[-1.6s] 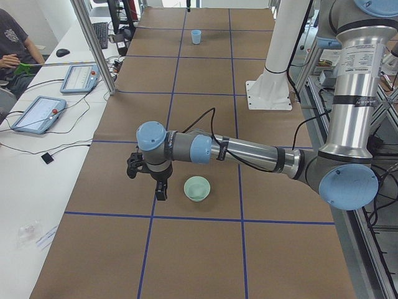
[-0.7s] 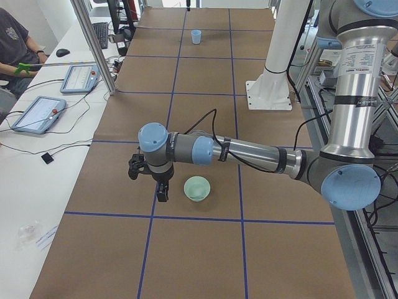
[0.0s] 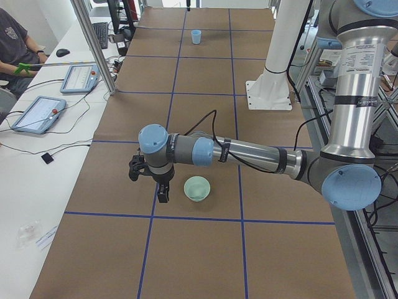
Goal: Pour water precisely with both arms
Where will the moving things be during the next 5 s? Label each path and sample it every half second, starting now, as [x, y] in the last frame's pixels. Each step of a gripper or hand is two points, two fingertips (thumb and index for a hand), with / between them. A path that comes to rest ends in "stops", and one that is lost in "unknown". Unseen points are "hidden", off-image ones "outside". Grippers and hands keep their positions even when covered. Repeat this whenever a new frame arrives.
light green bowl: [197, 189] [197, 189] [197, 189] [197, 189] [197, 189] [197, 189] [197, 189] [197, 189] [197, 189] [195, 182] [187, 142]
robot's left gripper: [166, 199]/[169, 178] [166, 199]/[169, 178] [167, 200]/[170, 179] [169, 204]/[171, 183] [175, 207]/[177, 187] [185, 207]/[186, 189] [191, 208]/[192, 191] [195, 208]/[195, 194] [196, 204]/[197, 197] [195, 196]/[195, 195] [185, 151]/[185, 151]

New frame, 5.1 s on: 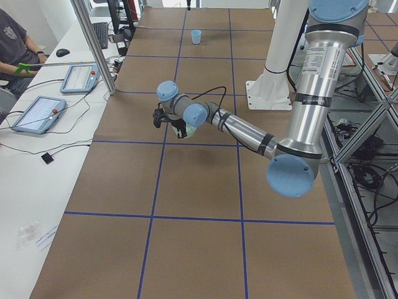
light green bowl: [185, 128] [188, 113] [192, 98] [195, 88] stops
robot's left gripper: [185, 137]/[185, 136] [194, 98]/[194, 98] [195, 92]/[195, 92] [196, 93]/[196, 93] [197, 93]/[197, 93] [197, 94]/[196, 91] [192, 93]/[191, 82] [189, 100]/[187, 87] stops
robot's right gripper: [190, 11]/[190, 6] [190, 11]/[191, 6] [190, 11]/[190, 6] [190, 11]/[190, 6] [190, 11]/[190, 6] [190, 11]/[190, 6] [189, 14]/[188, 9] [198, 19]/[194, 16] [202, 20]/[198, 17] [205, 24]/[200, 20] [206, 29]/[201, 25]

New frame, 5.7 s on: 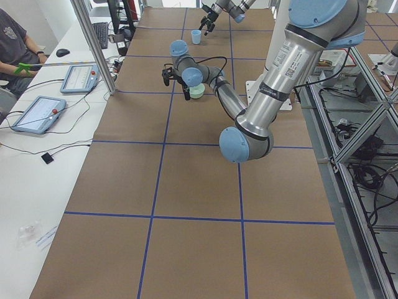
light blue cup: [196, 37] [196, 37] [196, 37] [196, 37] [196, 37] [192, 38] [191, 43] [193, 52] [195, 61] [196, 68] [195, 72]
hand on the left: [30, 69]/[34, 73] [30, 69]/[34, 73] [30, 69]/[34, 73] [30, 69]/[34, 73] [30, 69]/[34, 73] [30, 70]/[34, 74] [26, 68]/[30, 73] [19, 65]/[22, 70] [11, 63]/[15, 68] stops
hand on the right: [40, 63]/[43, 66] [40, 63]/[43, 66] [40, 63]/[43, 66] [40, 63]/[43, 66] [40, 63]/[43, 66] [38, 63]/[42, 66] [31, 62]/[34, 66] [20, 62]/[22, 67] [10, 61]/[10, 69] [5, 61]/[5, 69] [4, 61]/[4, 69]
robot's left gripper: [188, 100]/[186, 87] [188, 100]/[186, 87] [187, 99]/[186, 86] [187, 98]/[185, 85] [187, 98]/[185, 85] [185, 97]/[183, 84] [179, 101]/[177, 87] [166, 120]/[168, 107] [161, 129]/[165, 114] stops
robot's right gripper: [205, 35]/[200, 30] [202, 38]/[197, 33] [200, 38]/[195, 33] [199, 38]/[194, 33] [198, 38]/[194, 34] [195, 39]/[191, 35] [187, 39]/[184, 35] [189, 50]/[185, 44] [198, 66]/[193, 58] [200, 74]/[194, 66] [201, 76]/[194, 68]

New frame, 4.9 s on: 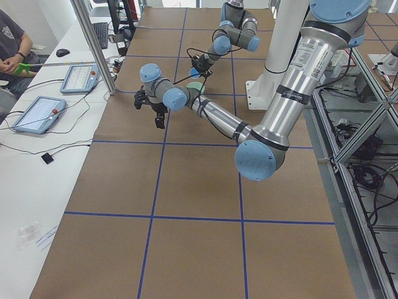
light blue cup: [195, 72] [196, 73] [196, 72] [195, 72] [195, 71] [196, 67] [193, 55] [191, 44] [191, 35] [195, 31] [195, 31]
hand on the right: [4, 61]/[4, 69] [4, 61]/[4, 69] [5, 61]/[5, 69] [6, 63]/[6, 70] [7, 63]/[6, 70] [6, 62]/[7, 70] [7, 63]/[7, 70] [8, 63]/[7, 70] [8, 64]/[8, 71] [10, 64]/[12, 71] [14, 67]/[17, 74]
robot's right gripper: [200, 76]/[193, 68] [201, 76]/[194, 69] [201, 75]/[194, 68] [201, 75]/[194, 68] [201, 74]/[194, 67] [201, 72]/[195, 64] [197, 65]/[192, 57] [192, 47]/[189, 41] [193, 35]/[190, 30] [196, 32]/[193, 28] [197, 32]/[194, 28]

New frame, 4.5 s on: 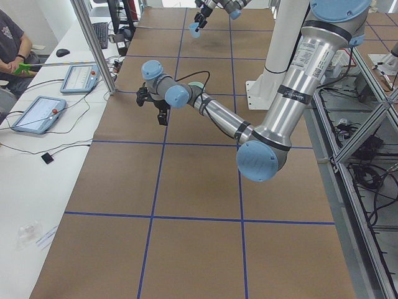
robot's left gripper: [166, 125]/[169, 110] [167, 123]/[170, 108] [168, 123]/[170, 108] [168, 123]/[170, 108] [168, 123]/[170, 108] [168, 122]/[170, 108] [167, 122]/[170, 107] [167, 121]/[170, 106] [169, 116]/[170, 102] [179, 102]/[180, 90] [188, 100]/[189, 89]
robot's right gripper: [196, 32]/[193, 27] [197, 32]/[194, 28] [197, 33]/[194, 29] [197, 34]/[194, 29] [196, 35]/[194, 31] [197, 37]/[194, 32] [197, 37]/[194, 31] [197, 35]/[193, 30] [195, 26]/[191, 22] [187, 18]/[185, 13] [187, 10]/[184, 4]

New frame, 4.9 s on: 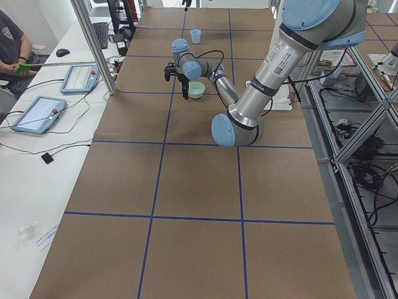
light green bowl: [195, 90] [195, 90] [195, 90] [191, 90] [188, 89] [186, 102] [185, 129] [186, 145] [186, 161] [186, 173] [185, 176]
robot's left gripper: [187, 99]/[187, 88] [191, 102]/[191, 91] [195, 101]/[195, 91] [197, 100]/[197, 96] [193, 95]/[193, 95] [187, 107]/[187, 106] [184, 144]/[184, 144] [181, 169]/[181, 168] [183, 178]/[183, 177] [184, 181]/[184, 181] [176, 181]/[178, 168]

